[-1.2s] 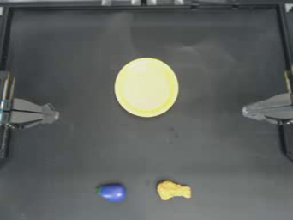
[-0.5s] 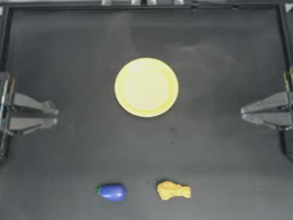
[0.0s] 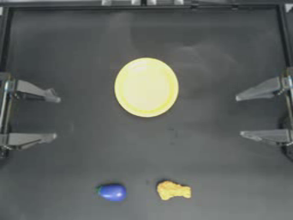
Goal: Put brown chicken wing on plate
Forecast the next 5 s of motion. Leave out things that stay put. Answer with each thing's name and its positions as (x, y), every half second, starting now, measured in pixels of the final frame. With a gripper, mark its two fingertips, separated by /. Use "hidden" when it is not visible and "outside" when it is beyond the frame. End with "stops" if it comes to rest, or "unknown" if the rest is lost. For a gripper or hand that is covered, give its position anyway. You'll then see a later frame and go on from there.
brown chicken wing: (174, 190) (174, 190) (174, 190) (174, 190) (174, 190) (174, 190) (174, 190) (174, 190) hidden hidden (169, 141)
robot's left gripper: (55, 99)/(49, 141) (56, 97)/(50, 139) (56, 94)/(52, 135) (56, 92)/(52, 133) (57, 92)/(53, 133) (57, 92)/(53, 133) (57, 92)/(53, 133) (57, 92)/(53, 133) (56, 92)/(52, 133) (59, 93)/(55, 133) (63, 95)/(59, 134)
robot's right gripper: (240, 136)/(234, 96) (219, 146)/(213, 107) (196, 166)/(193, 127) (181, 185)/(180, 147) (176, 193)/(176, 157) (167, 201)/(166, 166) (166, 205)/(165, 171) (165, 206)/(164, 173) (165, 203)/(165, 176) (166, 191)/(166, 163) (162, 148)/(163, 121)

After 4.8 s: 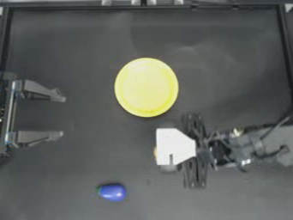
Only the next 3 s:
brown chicken wing: (170, 152) (166, 119) hidden (151, 81) (149, 82) stops
robot's left gripper: (61, 94)/(58, 134) (63, 95)/(60, 135) (65, 96)/(61, 135) (65, 95)/(62, 134) (67, 95)/(65, 133) stops
robot's right gripper: (163, 162)/(164, 133) (160, 124)/(160, 97) (151, 97)/(151, 71) (143, 89)/(142, 66) (140, 93)/(139, 71) (140, 96)/(138, 73) (140, 98)/(138, 71)

